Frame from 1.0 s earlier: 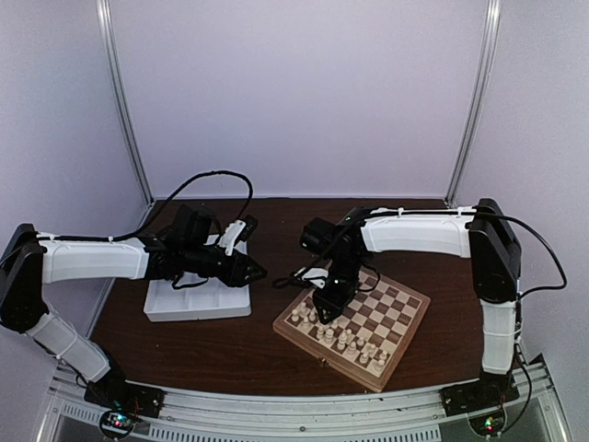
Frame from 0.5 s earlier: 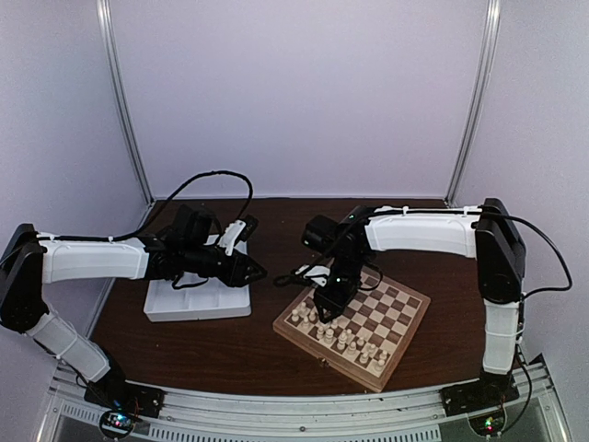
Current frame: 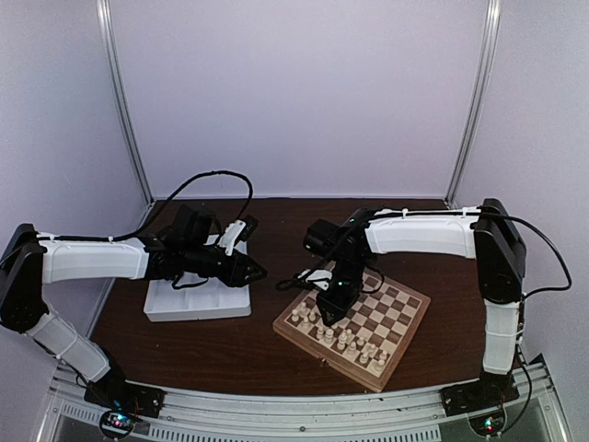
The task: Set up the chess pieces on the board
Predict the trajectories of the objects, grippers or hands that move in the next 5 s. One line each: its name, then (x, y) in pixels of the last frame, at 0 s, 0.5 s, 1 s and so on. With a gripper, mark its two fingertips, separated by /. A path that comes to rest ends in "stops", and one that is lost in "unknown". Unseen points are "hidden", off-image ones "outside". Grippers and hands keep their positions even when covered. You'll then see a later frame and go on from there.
robot's left gripper: (259, 270)/(266, 274) (259, 270)/(266, 274) (259, 270)/(266, 274) (259, 271)/(266, 274) (259, 272)/(266, 275) (259, 272)/(266, 275) (259, 272)/(266, 275) (257, 272)/(264, 276) (211, 253)/(237, 257) (143, 246)/(177, 250) (124, 255)/(156, 256)
robot's right gripper: (327, 325)/(333, 318) (330, 326)/(334, 321) (334, 328)/(337, 324) (335, 329)/(337, 326) (335, 330)/(338, 326) (334, 332)/(340, 325) (334, 327)/(341, 318) (348, 280)/(359, 268) (398, 255)/(432, 242) (436, 251)/(470, 246) (445, 243)/(477, 245)

